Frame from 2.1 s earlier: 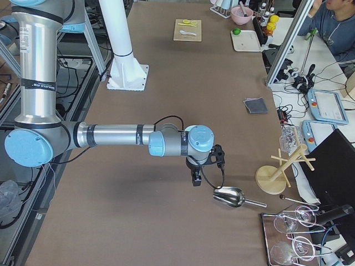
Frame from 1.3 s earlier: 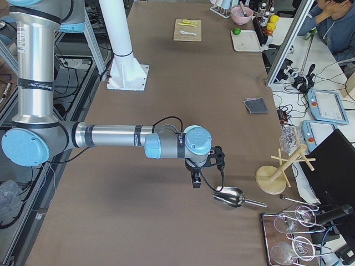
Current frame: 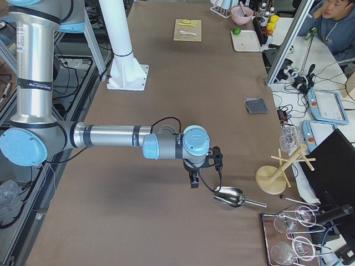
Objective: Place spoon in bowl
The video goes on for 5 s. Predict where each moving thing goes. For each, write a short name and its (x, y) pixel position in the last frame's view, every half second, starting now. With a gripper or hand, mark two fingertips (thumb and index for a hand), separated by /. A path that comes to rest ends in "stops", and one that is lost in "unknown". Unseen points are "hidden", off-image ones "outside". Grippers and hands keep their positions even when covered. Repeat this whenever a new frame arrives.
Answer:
light green bowl: (195, 136) hidden hidden hidden (195, 136) (195, 136) (195, 136) (195, 136) (194, 133) (192, 113) (190, 93)
robot's left gripper: outside outside outside outside outside outside outside outside outside outside/(201, 0) (201, 6)/(200, 9)
robot's right gripper: (191, 163)/(193, 182) (191, 162)/(193, 181) (193, 160)/(196, 180) (195, 155)/(198, 174) (198, 139)/(199, 156) (199, 134)/(199, 149) (197, 139)/(198, 153) (195, 140)/(196, 153) (194, 143)/(194, 149) (197, 129)/(198, 129) (194, 96)/(194, 97)

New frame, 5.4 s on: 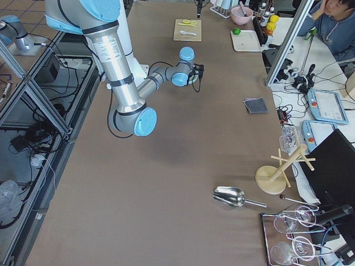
white spoon: (187, 33) (187, 33) (187, 33) (187, 33) (187, 33) (187, 33) (189, 34) (190, 42) (189, 57) hidden hidden
hand on the left: (325, 5)/(326, 1) (325, 3)/(328, 0) (328, 4)/(331, 0) (331, 5)/(334, 1) (334, 6)/(337, 1) (334, 6)/(338, 2) (332, 6)/(334, 2) (331, 5)/(332, 2) (333, 3)/(333, 1) (330, 3)/(330, 0) (326, 3)/(328, 0)
robot's left gripper: (198, 15)/(197, 19) (196, 24)/(195, 28) (194, 29)/(192, 33) (192, 31)/(190, 35) (191, 33)/(189, 35) (190, 34)/(190, 35) (191, 34)/(191, 34) (198, 39)/(197, 39) (193, 57)/(193, 58) (194, 65)/(194, 66) (198, 52)/(196, 57)
robot's right gripper: (187, 83)/(187, 84) (183, 80)/(183, 80) (183, 79)/(183, 80) (186, 74)/(185, 81) (187, 73)/(185, 85) (188, 76)/(186, 87) (189, 77)/(186, 88) (190, 86)/(188, 98) (192, 100)/(191, 113) (192, 104)/(191, 118) (194, 104)/(192, 118)

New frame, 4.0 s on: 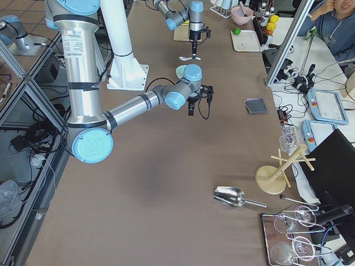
white spoon: (189, 58) hidden hidden (189, 72) stops
hand on the left: (333, 3)/(333, 1) (329, 3)/(330, 0) (326, 3)/(327, 0) (325, 4)/(326, 0) (325, 4)/(327, 1) (326, 4)/(327, 1) (327, 4)/(329, 1) (330, 4)/(331, 1) (331, 6)/(334, 4) (326, 15)/(326, 15) (317, 28)/(311, 31)
robot's left gripper: (193, 59)/(193, 60) (194, 65)/(194, 66) (199, 50)/(197, 54) (209, 23)/(206, 28) (207, 0)/(203, 5) outside/(193, 0) outside/(190, 1) outside/(191, 1) outside/(191, 0) stops
robot's right gripper: (192, 101)/(191, 114) (192, 104)/(190, 118) (194, 104)/(192, 118) (193, 121)/(193, 136) (191, 146)/(193, 163) (189, 155)/(191, 173) (190, 156)/(192, 175) (192, 157)/(193, 176) (194, 158)/(196, 178) (193, 161)/(194, 180) (193, 161)/(193, 181)

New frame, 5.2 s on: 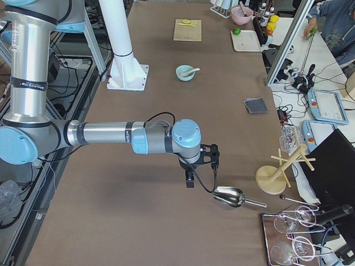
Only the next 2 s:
green-handled reacher tool: (307, 53) (308, 52) (306, 49) (304, 47) (302, 44)
robot's right gripper: (191, 162)/(191, 183) (184, 165)/(184, 186) (183, 165)/(182, 185) (183, 164)/(183, 183) (184, 161)/(184, 181)

